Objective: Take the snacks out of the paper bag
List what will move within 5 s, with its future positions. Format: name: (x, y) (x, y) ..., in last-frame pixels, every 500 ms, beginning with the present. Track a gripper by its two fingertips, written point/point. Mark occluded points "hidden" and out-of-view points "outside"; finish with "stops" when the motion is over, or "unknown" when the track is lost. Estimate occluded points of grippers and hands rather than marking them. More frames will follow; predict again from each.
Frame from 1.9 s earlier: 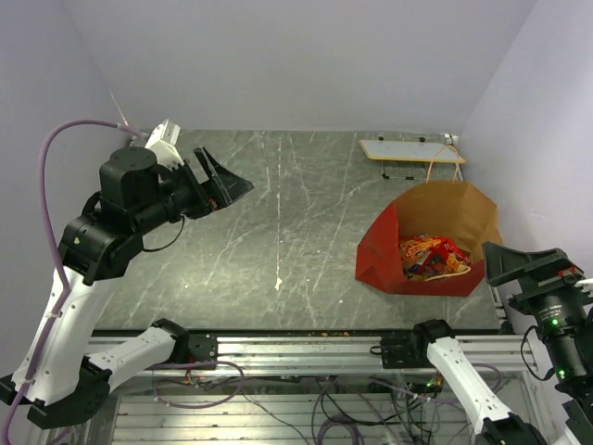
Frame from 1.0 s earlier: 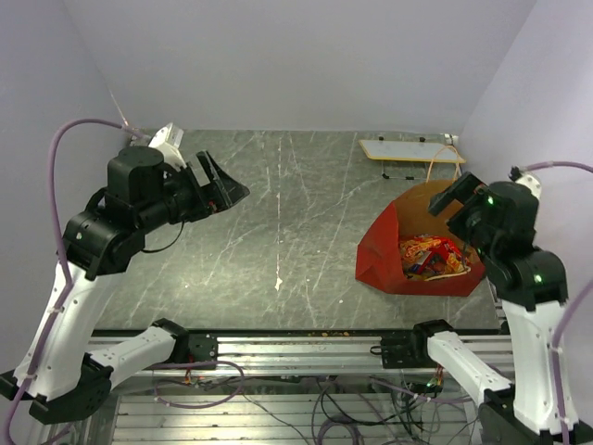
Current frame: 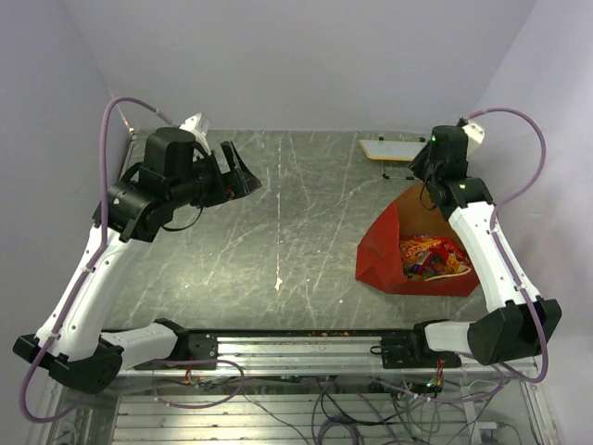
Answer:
red paper bag: (429, 241) (421, 238) (402, 227) (402, 226) (402, 225) (401, 225) (389, 222) (365, 217) (300, 210) (295, 210) (295, 210)
large red snack pack: (434, 257) (428, 249) (401, 234) (401, 233) (401, 233) (400, 232) (391, 227) (367, 220) (304, 213) (299, 212) (299, 212)
left gripper: (260, 184)/(230, 142) (262, 174)/(231, 133) (263, 176)/(228, 135) (266, 179)/(223, 139) (305, 180)/(271, 138) (356, 174)/(333, 133) (341, 173)/(330, 154) (316, 176)/(313, 172) (246, 168)/(244, 165) (232, 178)/(242, 168) (233, 177)/(242, 169)
right gripper: (410, 168)/(412, 171) (376, 165)/(378, 169) (305, 187)/(309, 193) (319, 178)/(330, 194) (360, 179)/(373, 204) (401, 187)/(410, 215) (388, 184)/(395, 209) (367, 185)/(375, 206) (337, 173)/(356, 177) (339, 198)/(359, 198) (340, 200)/(358, 200)

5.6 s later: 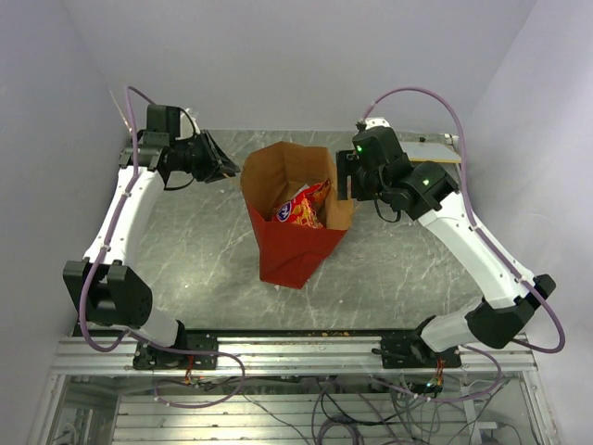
red paper bag: (295, 210) (289, 209) (203, 200) (202, 213) (204, 215) (204, 216) (204, 216) (205, 217) (207, 219) (209, 222) (211, 224)
large red snack pack: (299, 212) (294, 210) (215, 209) (209, 221) (208, 222) (210, 225) (210, 225) (210, 225) (211, 228) (211, 232) (211, 236)
left gripper: (234, 175)/(240, 170) (232, 168)/(232, 165) (175, 137)/(174, 133) (199, 173)/(198, 170) (205, 184)/(204, 181) (204, 182)/(203, 179) (203, 187)/(202, 184) (203, 193)/(202, 190) stops
right gripper: (342, 199)/(357, 199) (345, 200)/(348, 202) (249, 212)/(251, 215) (245, 253)/(247, 256) (270, 238)/(285, 253) (249, 236)/(270, 249) (217, 241)/(235, 260) (204, 231)/(216, 251) (202, 226)/(211, 244) (206, 224)/(213, 236) (211, 221)/(216, 228)

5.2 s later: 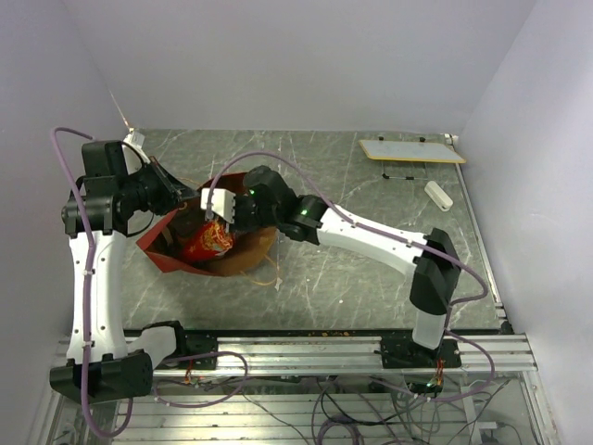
red paper bag: (211, 225) (212, 228) (213, 229) (214, 229) (215, 230) (220, 233) (225, 233) stops
large red snack pack: (211, 237) (232, 228) (281, 223) (363, 230) (405, 228) (401, 226) (393, 226) stops
brown-purple M&M's packet: hidden (188, 256) (188, 256) (188, 256) (189, 256) (196, 260) (203, 263) stops
left gripper: (199, 196)/(198, 193) (200, 192)/(199, 189) (201, 190)/(201, 187) (205, 195)/(204, 192) (216, 202)/(215, 199) (231, 208)/(230, 204) (238, 212)/(237, 209) (240, 221)/(239, 218) (236, 211)/(235, 208) (234, 204)/(233, 200) (241, 206)/(240, 202)
right gripper: (212, 221)/(217, 225) (250, 202)/(254, 209) (311, 198)/(315, 205) (361, 206)/(364, 212) (386, 198)/(390, 203) (366, 205)/(378, 209) (327, 228)/(347, 236) (268, 249)/(287, 269) (235, 252)/(249, 274) (215, 249)/(226, 270) (211, 234)/(218, 253)

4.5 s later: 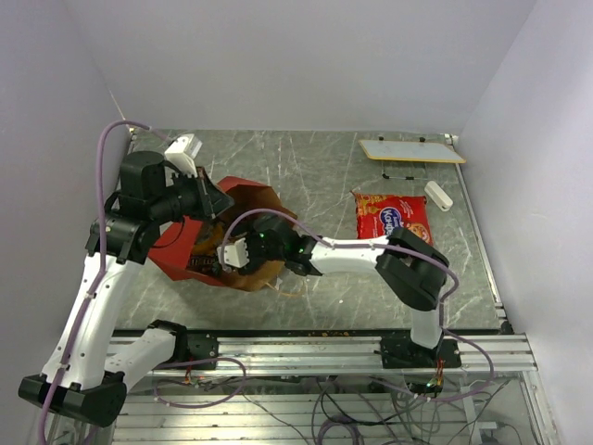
small silver-blue packet: hidden hidden hidden hidden hidden hidden hidden hidden hidden (241, 217) (300, 213)
brown-purple M&M's packet: (203, 263) (203, 263) (203, 263) (203, 262) (203, 262) (203, 262) (206, 260) (209, 256) (210, 256) (213, 259) (215, 261)
left gripper: (233, 204)/(233, 200) (241, 206)/(240, 202) (239, 205)/(239, 202) (237, 204)/(236, 200) (240, 205)/(239, 201) (243, 205)/(242, 201) (245, 203)/(244, 199) stops
right gripper: (215, 250)/(226, 271) (211, 235)/(218, 254) (210, 228)/(216, 246) (212, 226)/(217, 245) (209, 225)/(216, 243) (206, 224)/(215, 239) (210, 218)/(217, 233) (214, 213)/(218, 223) (215, 216)/(217, 221) (242, 217)/(243, 221) (301, 216)/(303, 220)

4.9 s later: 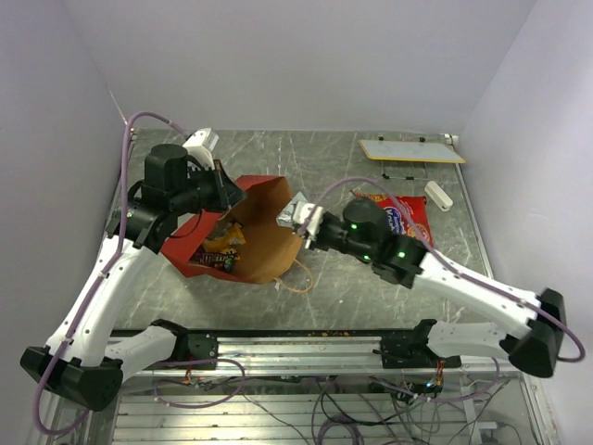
red paper bag: (236, 230) (239, 231) (240, 232) (244, 234) (253, 242) (257, 246) (256, 246) (253, 240) (252, 239) (250, 242) (249, 249)
small silver-blue packet: (292, 210) (319, 219) hidden (381, 284) (381, 284) (381, 284) (381, 284) (381, 284) hidden hidden hidden
brown-purple M&M's packet: (215, 261) (215, 261) (215, 261) (217, 261) hidden hidden hidden (229, 271) (228, 269) hidden hidden
left gripper: (246, 197)/(246, 194) (247, 208)/(246, 204) (250, 210)/(249, 206) (263, 225)/(262, 221) (293, 251)/(292, 247) (304, 262)/(304, 258) (300, 262)/(299, 258) (273, 252)/(272, 248) (265, 245)/(264, 241) (259, 243)/(258, 239) (256, 245)/(255, 242)
right gripper: (293, 214)/(295, 219) (326, 227)/(332, 236) (340, 245)/(355, 266) (347, 272)/(363, 275) (331, 262)/(349, 261) (336, 253)/(354, 253) (344, 250)/(356, 255) (317, 252)/(305, 278) (267, 257)/(264, 280) (237, 263)/(240, 282) (230, 269)/(234, 286)

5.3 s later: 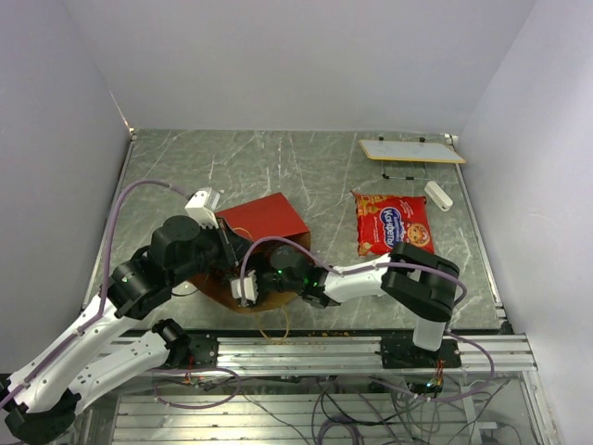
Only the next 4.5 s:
brown-purple M&M's packet: hidden hidden (243, 270) (263, 267) (304, 235) (331, 199) (332, 206) (343, 232) (345, 243) (345, 244)
left gripper: (254, 247)/(253, 243) (249, 247)/(249, 243) (247, 247)/(246, 243) (251, 249)/(250, 246) (253, 248)/(253, 244) (253, 242)/(252, 239) (255, 239)/(254, 235) (257, 234)/(257, 230) stops
right gripper: (226, 272)/(231, 288) (225, 275)/(229, 285) (233, 275)/(235, 281) (270, 272)/(271, 277) (313, 242)/(315, 246) (332, 206)/(335, 209) (330, 206)/(334, 211) (339, 232)/(343, 236) (346, 240)/(357, 258) (320, 244)/(322, 261)

